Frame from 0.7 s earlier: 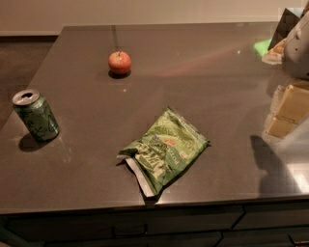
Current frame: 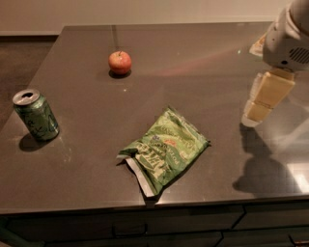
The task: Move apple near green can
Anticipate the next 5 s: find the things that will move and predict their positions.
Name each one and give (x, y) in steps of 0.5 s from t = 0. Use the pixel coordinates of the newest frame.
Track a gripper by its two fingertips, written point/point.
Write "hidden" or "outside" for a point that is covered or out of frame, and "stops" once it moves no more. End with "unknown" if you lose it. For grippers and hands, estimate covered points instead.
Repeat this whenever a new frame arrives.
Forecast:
robot gripper: (248, 123)/(252, 51) (218, 102)/(231, 44) (191, 87)/(208, 39) (169, 78)/(187, 35) (153, 73)/(170, 33) (138, 73)/(157, 34) (124, 73)/(144, 35) (115, 74)/(135, 36) (107, 75)/(127, 38) (106, 75)/(124, 40) (110, 72)/(118, 54)

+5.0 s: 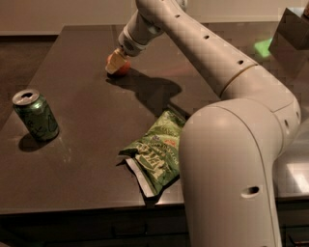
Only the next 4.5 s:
red apple: (118, 65) (120, 62) (121, 62) (116, 68) (107, 76) (95, 86) (81, 98) (73, 111) (69, 117) (68, 120)
robot gripper: (110, 72)/(118, 54) (112, 70)/(119, 52) (114, 70)/(121, 51) (111, 79)/(116, 55) (104, 89)/(106, 61) (94, 101)/(92, 70) (81, 114)/(77, 81) (73, 127)/(69, 94) (70, 134)/(66, 101) (70, 136)/(65, 104)

